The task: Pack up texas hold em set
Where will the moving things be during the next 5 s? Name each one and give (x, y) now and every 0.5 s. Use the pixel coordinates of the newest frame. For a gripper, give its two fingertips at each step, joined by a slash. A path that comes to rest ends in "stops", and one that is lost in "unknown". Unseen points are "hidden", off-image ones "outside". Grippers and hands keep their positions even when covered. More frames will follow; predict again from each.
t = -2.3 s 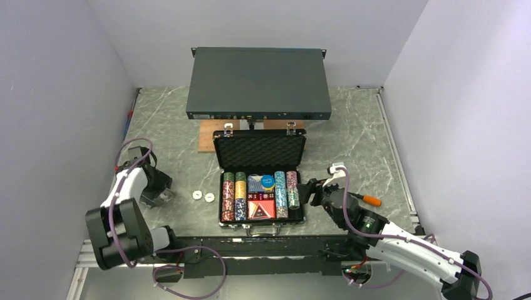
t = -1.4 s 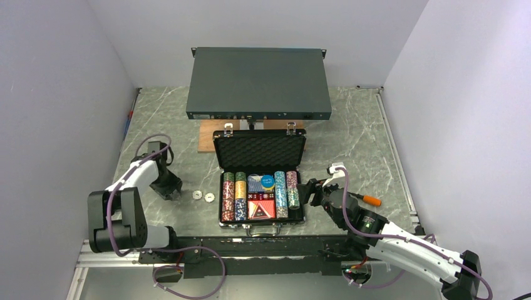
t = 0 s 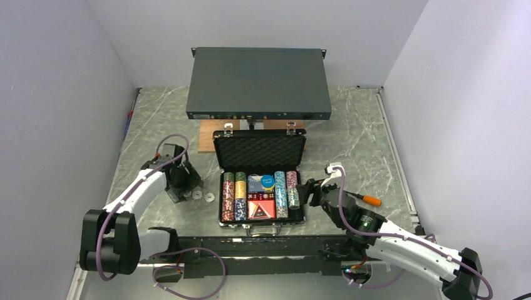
white poker chip A: (197, 195) (197, 195) (196, 195) (195, 194) (187, 193) stops
robot's left gripper: (186, 198)/(201, 187) (192, 201)/(204, 187) (192, 202)/(201, 191) (195, 197)/(200, 192) (188, 196)/(194, 191) (180, 187)/(185, 183) (179, 190)/(185, 186) (175, 190)/(184, 182) (164, 200)/(177, 187) (125, 227)/(132, 206) (98, 229)/(106, 208)

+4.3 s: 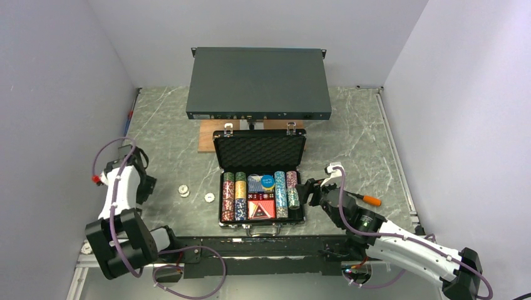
robot's left gripper: (139, 215)/(149, 195) (108, 233)/(113, 213) (77, 225)/(91, 206) (81, 244)/(97, 233) (81, 247)/(81, 247) (77, 251)/(77, 251) (80, 253)/(80, 253) (87, 238)/(87, 238) (92, 222)/(102, 220) (83, 244)/(83, 244) (79, 246)/(79, 246)

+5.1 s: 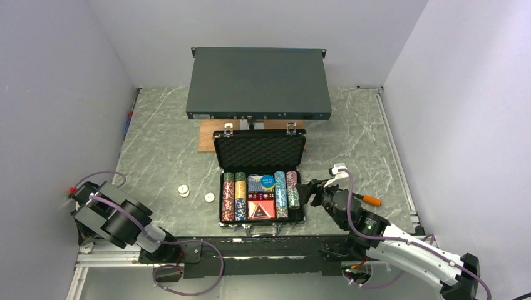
robot's left gripper: (79, 244)/(79, 244) (80, 242)/(80, 242) (84, 243)/(84, 243) (95, 240)/(95, 240) (81, 251)/(81, 251) (81, 257)/(81, 257) (79, 258)/(79, 258) (78, 258)/(78, 258) (79, 254)/(79, 254) (95, 228)/(95, 228) (94, 232)/(94, 232)

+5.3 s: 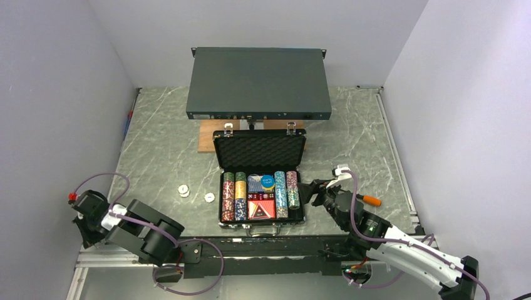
white poker chip C: hidden (97, 243) hidden (106, 237) (106, 237) (106, 237) hidden hidden hidden hidden hidden
robot's left gripper: (85, 247)/(85, 247) (91, 244)/(91, 244) (104, 226)/(104, 226) (98, 210)/(100, 209) (91, 232)/(102, 208) (108, 250)/(106, 227) (105, 244)/(102, 223) (105, 248)/(101, 227) (107, 243)/(104, 232) (109, 232)/(108, 215) (115, 236)/(114, 217)

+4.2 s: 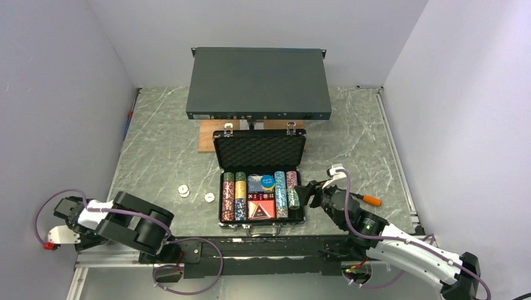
robot's left gripper: (108, 242)/(106, 234) (108, 232)/(106, 212) (116, 237)/(115, 219) (110, 232)/(110, 230) (110, 236)/(110, 236) (106, 236)/(106, 236) (100, 208)/(100, 208) (110, 225)/(110, 225) (104, 232)/(104, 232) (109, 232)/(109, 232) (129, 208)/(129, 208)

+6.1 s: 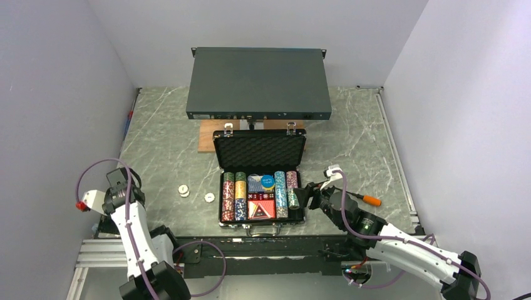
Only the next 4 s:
robot's left gripper: (126, 233)/(132, 208) (123, 243)/(123, 219) (118, 238)/(118, 218) (119, 238)/(119, 220) (117, 239)/(115, 221) (119, 242)/(116, 221) (117, 242)/(115, 224) (120, 241)/(118, 227) (118, 241)/(117, 231)

